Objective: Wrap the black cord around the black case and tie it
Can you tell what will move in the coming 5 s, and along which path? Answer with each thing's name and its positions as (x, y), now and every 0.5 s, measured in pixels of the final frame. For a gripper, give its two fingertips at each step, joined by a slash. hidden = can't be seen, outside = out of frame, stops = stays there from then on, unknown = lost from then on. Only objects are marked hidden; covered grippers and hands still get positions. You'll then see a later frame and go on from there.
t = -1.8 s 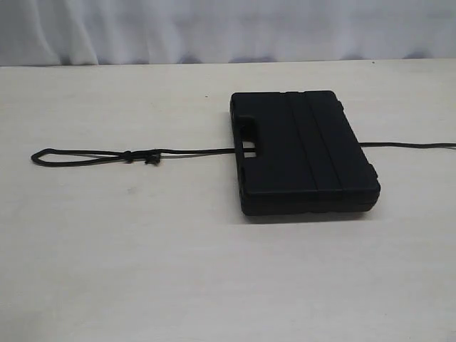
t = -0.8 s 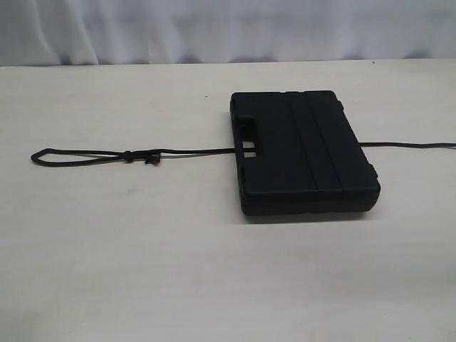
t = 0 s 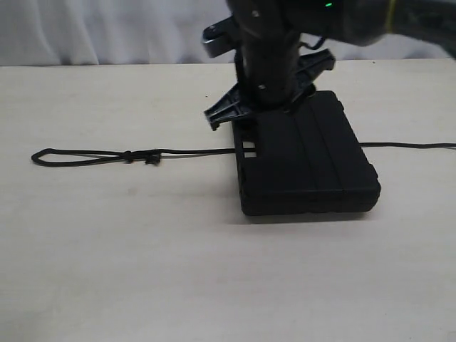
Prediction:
black plastic case: (303, 152) (303, 152) (303, 152) (304, 150) (305, 146) (299, 133) (299, 117) (326, 104) (335, 103) (329, 102) (330, 102)
black cord with loop: (217, 151) (217, 151) (217, 151) (217, 151) (215, 151) (204, 150) (182, 154) stops
robot's right gripper: (248, 129)/(286, 110) (208, 134)/(240, 115) (220, 153)/(249, 132) (227, 159)/(247, 144) (232, 156)/(245, 147) (225, 127)/(238, 119) (259, 67)/(274, 63) (326, 44)/(340, 42) (333, 48)/(345, 45) (321, 72)/(339, 68) (324, 67)/(344, 62)

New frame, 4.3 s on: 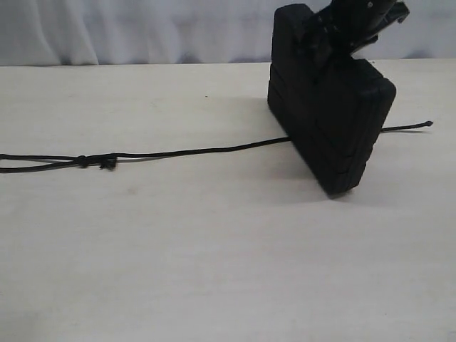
black plastic case: (328, 103) (330, 102) (331, 102) (332, 101) (328, 101) (328, 101) (311, 110) stops
robot's right gripper: (317, 59)/(334, 56) (324, 69)/(343, 65) (323, 59)/(343, 55) (326, 50)/(341, 46) (321, 46)/(336, 44) (312, 25)/(328, 25) (293, 57)/(308, 55) (300, 65)/(314, 61) (302, 67)/(316, 63) (299, 81)/(316, 76) (301, 78)/(319, 73)

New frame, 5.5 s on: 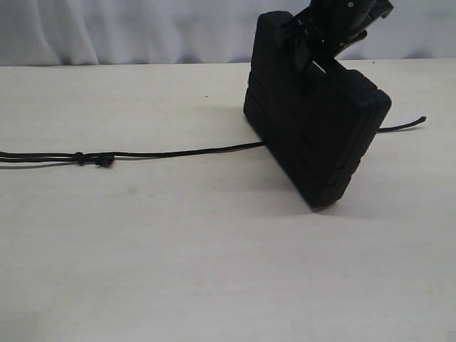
black cord with loop: (178, 153) (178, 153) (178, 153) (178, 153) (178, 153) (178, 153) (178, 153) (178, 153) (178, 153) (182, 152) (203, 150)
robot's left gripper: outside outside outside outside outside outside outside outside (51, 160)/(51, 160) (57, 144)/(61, 172) (128, 172)/(134, 172)
robot's right gripper: (296, 67)/(322, 59) (301, 60)/(316, 55) stops

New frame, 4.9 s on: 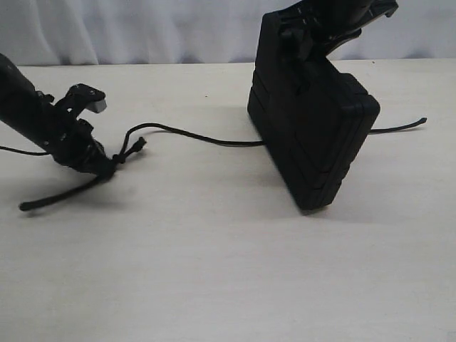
black cord with loop: (196, 147) (232, 161) (232, 161) (236, 155) (248, 141) (260, 126) (260, 109) (252, 104) (260, 115) (263, 109) (268, 117)
robot's left gripper: (107, 173)/(109, 174) (148, 167)/(163, 167) (143, 152)/(130, 185) (162, 169)/(144, 187) (156, 171)/(156, 172) (184, 120)/(185, 122) (186, 84)/(187, 85) (109, 52)/(110, 54) (184, 79)/(185, 81) (179, 67)/(180, 69) (199, 87)/(200, 88)

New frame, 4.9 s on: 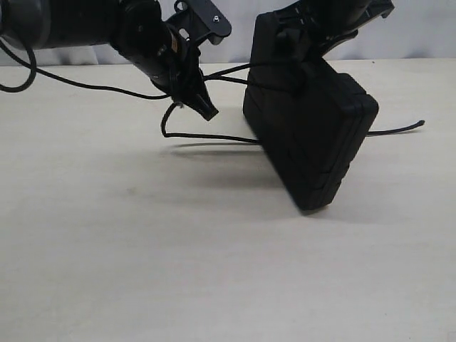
black cord with loop: (267, 116) (271, 119) (268, 122) (258, 147) (248, 170) (249, 170) (251, 170) (251, 170) (254, 164) (265, 142) (272, 124)
robot's left gripper: (193, 87)/(194, 89) (213, 96)/(213, 98) (206, 105)/(207, 107) (173, 164)/(172, 166) (212, 194)/(199, 222) (227, 223)/(224, 229) (237, 201)/(225, 234) (176, 191)/(163, 221) (170, 204)/(169, 208) (179, 152)/(181, 154) (201, 111)/(203, 111)

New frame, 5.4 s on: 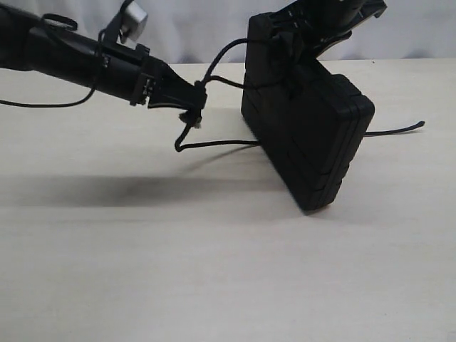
black cord with loop: (269, 115) (273, 120) (272, 128) (250, 160) (241, 171) stops
robot's left gripper: (205, 109)/(207, 108) (227, 108)/(228, 107) (222, 131)/(223, 130) (137, 206)/(137, 208) (148, 202)/(138, 230) (215, 185)/(214, 192) (232, 217)/(232, 217) (212, 214)/(212, 214) (222, 221)/(222, 221) (220, 238)/(220, 238) (226, 206)/(226, 212)

